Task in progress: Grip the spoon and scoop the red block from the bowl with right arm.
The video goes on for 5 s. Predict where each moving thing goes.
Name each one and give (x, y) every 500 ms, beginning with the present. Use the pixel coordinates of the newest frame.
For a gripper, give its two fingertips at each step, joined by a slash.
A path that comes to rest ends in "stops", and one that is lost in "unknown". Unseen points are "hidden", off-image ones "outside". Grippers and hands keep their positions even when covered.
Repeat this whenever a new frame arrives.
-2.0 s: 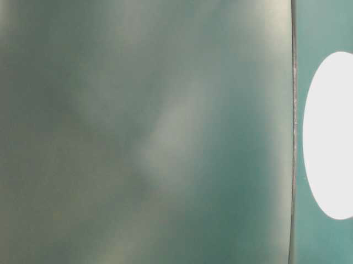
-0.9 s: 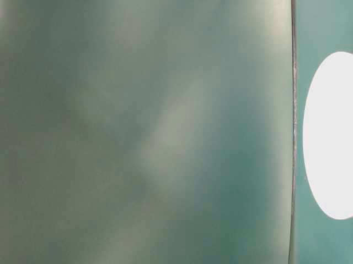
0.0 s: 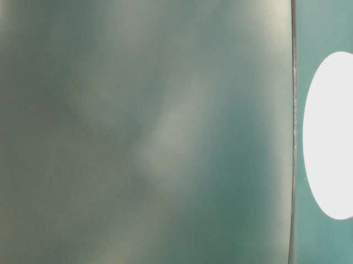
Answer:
red plastic spoon: hidden hidden (351, 25) (280, 26) (196, 28) (201, 39) (244, 59) (282, 68) (312, 74) (329, 88) (324, 115)
black robot gripper: outside outside outside outside outside (178, 20)/(184, 13) (221, 46)/(226, 39) (261, 60)/(264, 52) (293, 69)/(296, 61) (313, 84)/(316, 77) (309, 109)/(311, 103)

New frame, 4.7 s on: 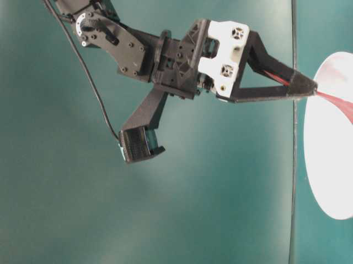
red plastic spoon: (330, 99) (321, 126) (318, 134) (316, 141) (312, 144) (307, 141) (288, 139) (271, 109) (275, 89) (224, 93) (173, 99)
red-orange block: hidden hidden hidden (350, 194) (345, 197) (333, 195) (305, 193) (280, 159) (280, 136) (227, 139) (175, 145)
black robot gripper: (314, 94)/(317, 87) (305, 119)/(308, 112) (303, 127)/(307, 121) (301, 134)/(305, 127) (297, 136)/(301, 129) (289, 132)/(293, 126) (272, 124)/(277, 119) (257, 93)/(263, 88) (263, 73)/(269, 68) (213, 76)/(220, 71) (161, 80)/(168, 77)

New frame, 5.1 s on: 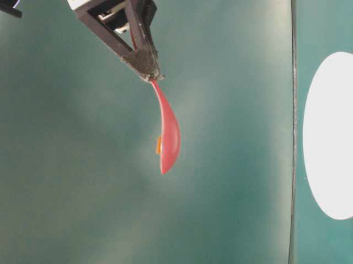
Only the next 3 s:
red plastic spoon: (163, 100) (155, 94) stops
red-orange block: (164, 146) (157, 141) stops
black robot gripper: (149, 81)/(157, 78) (142, 75)/(150, 73) stops

